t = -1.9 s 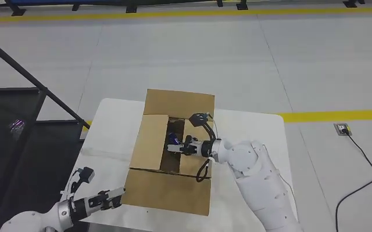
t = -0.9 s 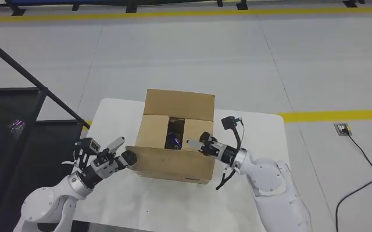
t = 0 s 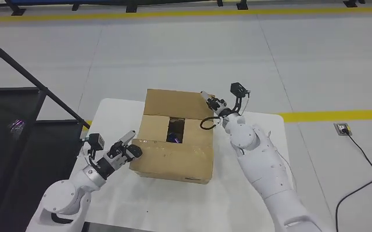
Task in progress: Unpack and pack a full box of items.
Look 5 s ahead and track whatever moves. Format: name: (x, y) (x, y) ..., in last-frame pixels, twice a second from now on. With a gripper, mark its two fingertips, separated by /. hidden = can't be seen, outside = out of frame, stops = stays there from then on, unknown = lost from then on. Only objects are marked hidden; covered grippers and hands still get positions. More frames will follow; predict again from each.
brown cardboard box: (174, 140) (173, 144) (173, 146) (173, 147) (173, 148) (173, 148) (177, 149) stops
robot's left gripper: (139, 148)/(133, 130) (143, 151)/(140, 133) (144, 150)/(142, 133) (146, 148)/(149, 133) (142, 144)/(144, 132) (121, 140)/(121, 123) (136, 143)/(136, 127) (107, 138)/(99, 122) (86, 151)/(78, 131) (102, 154)/(102, 128) (102, 156)/(106, 128)
robot's right gripper: (201, 91)/(218, 103) (212, 93)/(216, 100) (207, 106)/(208, 107) (192, 121)/(200, 127) (186, 135)/(195, 141) (188, 134)/(195, 140) (190, 135)/(197, 141) (190, 133)/(197, 139) (187, 135)/(196, 138) (184, 137)/(194, 141) (183, 139)/(194, 143)

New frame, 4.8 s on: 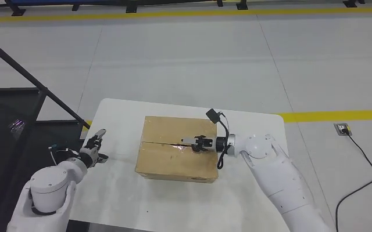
robot's left gripper: (103, 156)/(104, 127) (97, 150)/(117, 129) (84, 152)/(111, 137) (89, 153)/(119, 140) (94, 154)/(125, 141) (95, 158)/(125, 143) (97, 159)/(127, 146) (101, 160)/(125, 150) (108, 158)/(118, 153) (108, 151)/(118, 146) (94, 144)/(103, 138)

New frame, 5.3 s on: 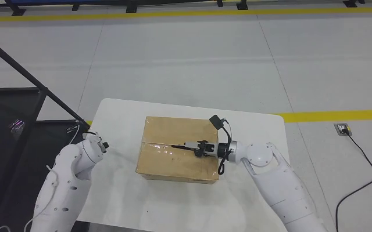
clear tape strip: (107, 152) (108, 152) (109, 152) (110, 152) (110, 151) (110, 148) (107, 141) (103, 136) (103, 134) (113, 128) (123, 123)
robot's left gripper: (95, 150)/(107, 144) (93, 156)/(123, 143) (105, 153)/(122, 145) (107, 154)/(121, 146) (110, 152)/(120, 147) (115, 145)/(115, 145) (112, 134)/(113, 134) (96, 131)/(96, 131) (102, 124)/(102, 124) (98, 113)/(98, 113) (116, 111)/(116, 111)
robot's right gripper: (185, 143)/(197, 149) (185, 143)/(197, 149) (185, 143)/(197, 149) (185, 143)/(197, 149) (185, 143)/(197, 149) (185, 143)/(197, 149) (185, 143)/(197, 149) (185, 143)/(197, 149) (186, 134)/(192, 139) (198, 128)/(195, 131) (178, 144)/(182, 135)

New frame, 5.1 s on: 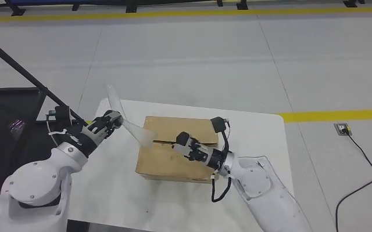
clear tape strip: (126, 122) (133, 123) (133, 123) (152, 141) (155, 139) (149, 148) (153, 133) (146, 126) (133, 121) (143, 114) (154, 96)
robot's left gripper: (119, 111)/(119, 111) (129, 113)/(129, 113) (127, 114)/(127, 114) (106, 125)/(107, 100) (91, 142)/(94, 117) (103, 140)/(106, 115) (104, 140)/(106, 118) (109, 143)/(111, 123) (114, 143)/(105, 122) (118, 141)/(108, 120) (135, 134)/(120, 114)
robot's right gripper: (174, 147)/(179, 136) (156, 142)/(159, 135) (157, 139)/(157, 139) (162, 145)/(162, 144) (165, 138)/(165, 138) (149, 144)/(150, 144) (149, 121)/(149, 120) (136, 113)/(136, 113) (121, 103)/(121, 103) (137, 84)/(137, 84) (152, 54)/(152, 55)

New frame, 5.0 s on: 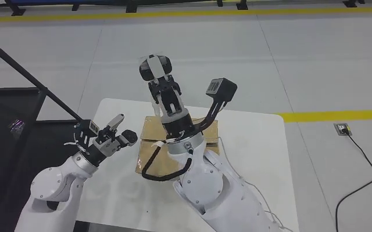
clear tape strip: (154, 96) (151, 89) (145, 85) (137, 83) (151, 77) (162, 70) (158, 67) (156, 67) (154, 67) (154, 69) (157, 70)
robot's left gripper: (135, 134)/(120, 114) (152, 129)/(139, 109) (161, 119)/(149, 105) (156, 122)/(149, 108) (154, 123)/(139, 105) (160, 120)/(124, 118) (172, 118)/(140, 120) (173, 113)/(145, 116) (158, 112)/(150, 129) (156, 108)/(178, 134) (147, 103)/(170, 125)
robot's right gripper: (152, 54)/(152, 55) (145, 43)/(145, 43) (135, 39)/(135, 39) (119, 35)/(119, 35) (148, 30)/(147, 30) (165, 15)/(165, 15) (157, 11)/(157, 12) (151, 12)/(151, 12) (154, 13)/(154, 14) (152, 15)/(152, 16) (156, 19)/(156, 19)

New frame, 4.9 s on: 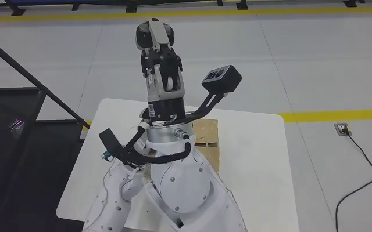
clear tape strip: (157, 70) (156, 70) (158, 70) (160, 77) (163, 89) (165, 100) (165, 112) (159, 125) (158, 137) (155, 144) (156, 144)
robot's left gripper: (150, 106)/(171, 127) (154, 104)/(167, 117) (154, 106)/(157, 109) (153, 112)/(153, 112) (143, 125)/(144, 125) (138, 125)/(139, 125) (134, 126)/(134, 126) (122, 136)/(122, 136) (125, 138)/(125, 139) (128, 141)/(128, 141) (130, 140)/(130, 140)
robot's right gripper: (157, 18)/(156, 19) (155, 18)/(155, 19) (158, 18)/(158, 19) (169, 33)/(169, 34) (188, 68)/(188, 68) (194, 91)/(194, 91) (193, 105)/(193, 106) (191, 139)/(190, 140) (192, 142)/(192, 142) (185, 150)/(185, 150) (186, 150)/(185, 150)

